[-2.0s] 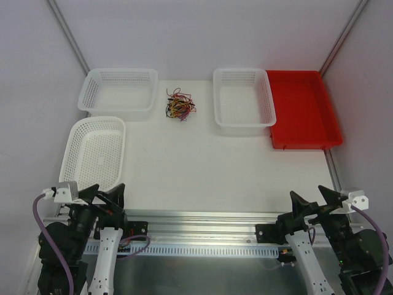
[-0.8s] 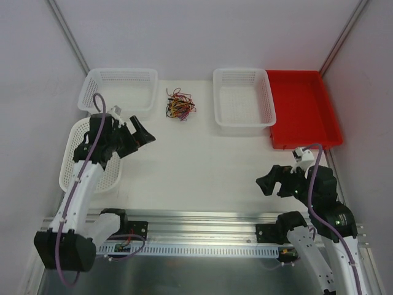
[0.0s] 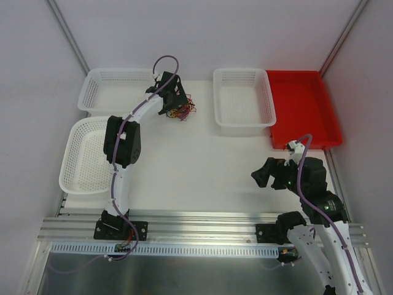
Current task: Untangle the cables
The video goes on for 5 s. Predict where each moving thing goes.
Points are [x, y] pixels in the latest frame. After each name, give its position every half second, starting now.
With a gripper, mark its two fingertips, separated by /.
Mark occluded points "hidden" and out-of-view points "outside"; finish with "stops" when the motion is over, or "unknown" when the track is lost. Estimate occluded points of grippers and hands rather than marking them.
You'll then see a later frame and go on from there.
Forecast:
tangled multicolour cable bundle: [180, 106] [185, 123] [194, 159] [197, 182] [197, 182] [197, 182] [188, 176] [176, 171] stops
red cable: [182, 104] [189, 121] [201, 155] [205, 177] [204, 177] [204, 176] [211, 162] [225, 158] [230, 165] [231, 192] [230, 193]
red cable: [182, 107] [187, 127] [194, 165] [196, 190] [196, 190] [196, 189] [188, 188] [179, 186] stops
thin yellow cable: [177, 107] [183, 124] [192, 159] [195, 182] [195, 182] [195, 182] [185, 177] [174, 172] stops
robot's left gripper: [166, 111]/[184, 104] [176, 124]/[177, 124] [189, 167]/[189, 167] [175, 180]/[191, 185] [175, 182]/[192, 185] [183, 185]/[192, 186] [171, 179]/[178, 178] [157, 176]/[166, 175] [152, 176]/[163, 175] [154, 175]/[166, 173] [155, 177]/[167, 175]
robot's right gripper: [253, 174]/[271, 173] [252, 176]/[270, 175] [241, 181]/[258, 178] [225, 184]/[241, 178] [214, 173]/[227, 165] [216, 167]/[216, 167] [254, 139]/[254, 139] [300, 119]/[300, 119] [296, 124]/[296, 124] [252, 166]/[271, 162] [195, 193]/[204, 181]

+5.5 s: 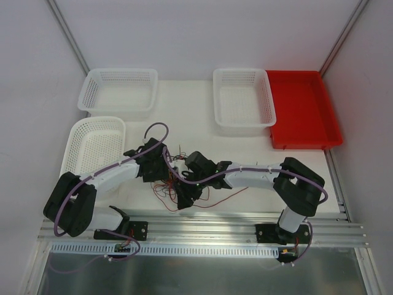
red cable: [230, 194] [232, 195] [232, 196] [241, 164] [264, 161] [267, 177] [261, 181] [258, 184] [258, 184] [258, 184] [254, 183]
robot's left gripper: [155, 180]/[167, 178] [155, 180]/[166, 178] [155, 180]/[166, 178] [155, 177]/[166, 175] [152, 177]/[168, 174] [150, 161]/[169, 159] [145, 156]/[165, 158] [143, 155]/[163, 158] stops
robot's right gripper: [178, 208]/[183, 200] [179, 209]/[179, 209] [188, 203]/[188, 203] [237, 154]/[237, 154] [252, 149]/[252, 149] [256, 173]/[256, 173] [246, 174]/[267, 175] [256, 164]/[275, 172] [257, 163]/[274, 174] [257, 160]/[273, 172] [257, 158]/[273, 170]

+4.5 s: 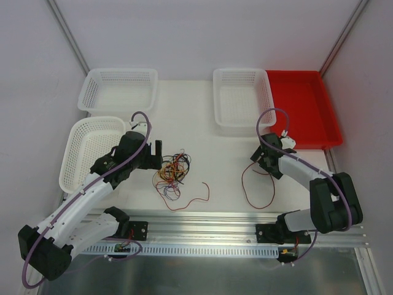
red cable: [258, 184] [254, 183] [249, 182] [246, 180] [251, 134] [254, 93] [247, 103] [242, 109] [241, 107] stops
robot's left gripper: [141, 157]/[162, 159] [141, 157]/[162, 159] [141, 157]/[162, 159] [141, 157]/[161, 160] [140, 157]/[161, 159] [140, 157]/[161, 160] [140, 158]/[161, 161] [140, 158]/[161, 160] [140, 158]/[160, 160] [146, 167]/[165, 167] [153, 186]/[166, 183]
robot's right gripper: [257, 160]/[273, 172] [257, 158]/[273, 170] [265, 166]/[265, 166] [258, 167]/[258, 167] [260, 111]/[260, 111] [259, 68]/[259, 68] [244, 93]/[244, 93] [234, 100]/[249, 99] [239, 97]/[257, 96] [212, 158]/[228, 152] [194, 168]/[209, 162]

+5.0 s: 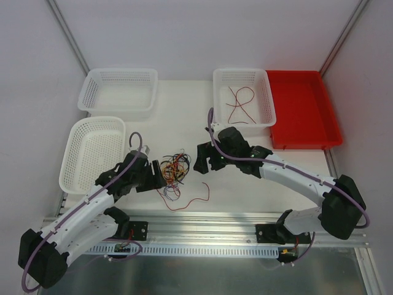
red cable: [177, 187] [179, 187] [180, 186] [180, 183] [179, 169] [176, 144] [176, 122] [184, 154] [187, 158] [187, 162] [194, 158]
thin yellow cable: [171, 173] [171, 173] [171, 173] [171, 172] [170, 171] [166, 168] [161, 166] [168, 169] stops
robot's left gripper: [153, 186]/[166, 183] [159, 192]/[165, 190] [161, 192]/[163, 191] [165, 182]/[166, 182] [173, 153]/[173, 153] [171, 124]/[172, 125] [163, 98]/[164, 98] [182, 143]/[183, 143] [182, 146]/[183, 147] [184, 148]/[184, 148] [184, 146]/[187, 148]
robot's right gripper: [194, 168]/[208, 162] [190, 171]/[204, 165] [190, 173]/[204, 167] [191, 174]/[205, 168] [188, 168]/[202, 163] [188, 160]/[202, 154] [201, 154]/[217, 147] [208, 158]/[223, 151] [196, 162]/[211, 153] [188, 159]/[200, 150] [200, 151]/[200, 150]

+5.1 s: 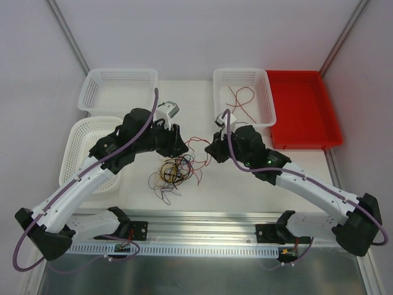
tangled multicolour cable bundle: [173, 175] [173, 175] [173, 175] [173, 175] [173, 175] [173, 175] [183, 175] [196, 175] [205, 175] stops
red cable: [195, 157] [234, 125] [244, 89] [244, 91] [240, 98] stops
thin yellow cable: [168, 171] [168, 171] [168, 171] [168, 171] [168, 171] [168, 171] [178, 172] [193, 174] [202, 175] stops
robot's left gripper: [183, 145]/[188, 148] [173, 136]/[192, 146] [155, 145]/[175, 151] [151, 149]/[172, 155] [151, 149]/[172, 155] [152, 153]/[172, 157] [154, 173]/[172, 172] [188, 180]/[200, 179] [203, 171]/[219, 172] [185, 165]/[195, 164] [190, 165]/[197, 165]
robot's right gripper: [206, 148]/[206, 148] [249, 120]/[249, 120] [265, 80]/[265, 80] [256, 84]/[256, 85] [248, 97]/[264, 104] [227, 127]/[244, 128] [205, 170]/[221, 167] [216, 162]/[233, 159] [237, 162]/[257, 158] [234, 166]/[253, 162] [231, 167]/[249, 162]

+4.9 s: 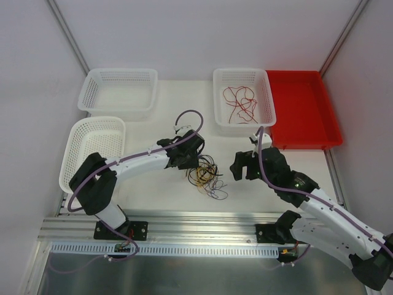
tangled multicolour cable bundle: [205, 175] [205, 175] [204, 173] [214, 170] [236, 168] [249, 172] stops
thin yellow cable: [202, 175] [202, 175] [200, 171] [190, 152] [171, 138] [125, 135] [117, 122] [115, 128] [100, 136] [100, 153] [99, 166]
robot's left gripper: [189, 166]/[196, 165] [194, 168]/[195, 167] [193, 162]/[194, 162] [180, 134]/[181, 134] [133, 96]/[134, 96] [95, 77]/[96, 76] [99, 87]/[100, 87] [95, 86]/[96, 85] [65, 97]/[66, 96] [77, 136]/[78, 135] [85, 149]/[105, 136]
robot's right gripper: [231, 167]/[250, 162] [222, 169]/[239, 164] [206, 171]/[222, 168] [214, 169]/[219, 169] [246, 168]/[250, 169] [259, 172]/[264, 173] [254, 170]/[267, 173] [250, 170]/[270, 173] [246, 171]/[265, 173] stops

